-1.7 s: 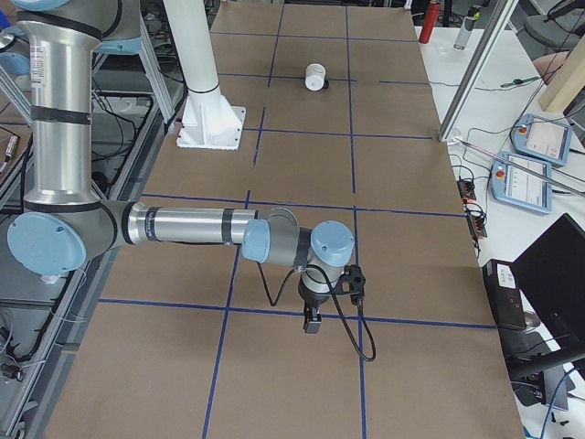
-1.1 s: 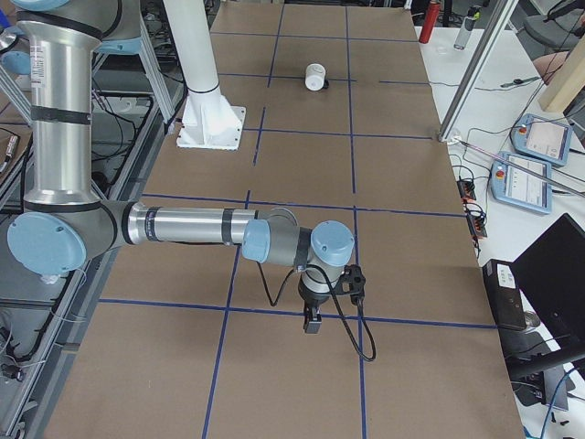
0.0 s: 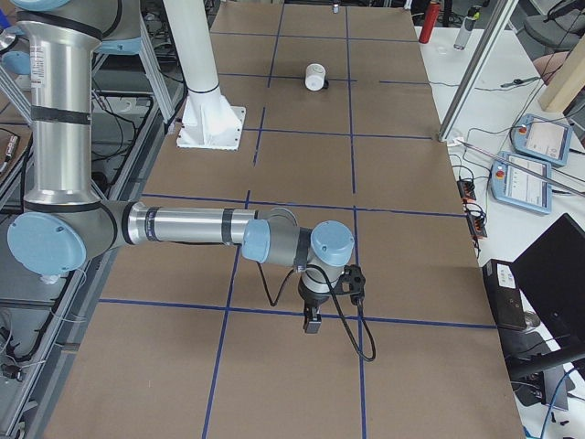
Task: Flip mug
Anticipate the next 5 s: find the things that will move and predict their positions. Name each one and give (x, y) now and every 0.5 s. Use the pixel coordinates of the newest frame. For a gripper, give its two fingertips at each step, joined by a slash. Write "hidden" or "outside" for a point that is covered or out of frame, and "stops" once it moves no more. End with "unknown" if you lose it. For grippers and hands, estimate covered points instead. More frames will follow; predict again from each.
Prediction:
robot's left gripper: (329, 13)/(331, 17) (319, 39)/(324, 40) (310, 53)/(317, 49) (309, 54)/(313, 46) (315, 60)/(315, 51) (315, 68)/(315, 60) (314, 73)/(313, 64) (314, 76)/(313, 68) (314, 77)/(314, 72) (314, 74)/(314, 73) (317, 72)/(317, 71)

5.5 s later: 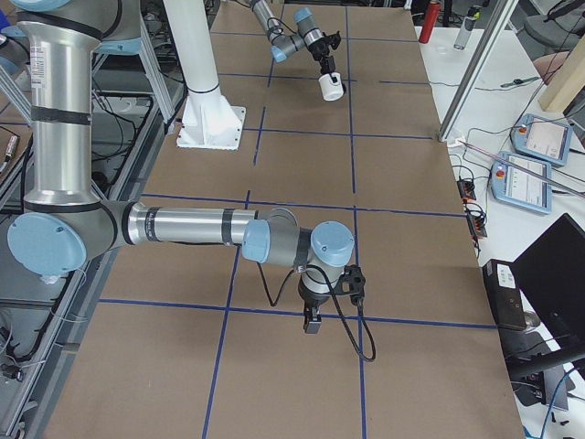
white mug with black handle: (332, 87) (332, 102) (332, 117) (330, 121) stops
robot's left gripper: (332, 86)/(332, 85) (337, 107)/(338, 107) (337, 124)/(338, 125) (332, 126)/(333, 127) (331, 130)/(331, 131) (329, 130)/(331, 133) (327, 117)/(337, 129) (336, 88)/(344, 99) (342, 39)/(345, 49) outside/(342, 4) outside

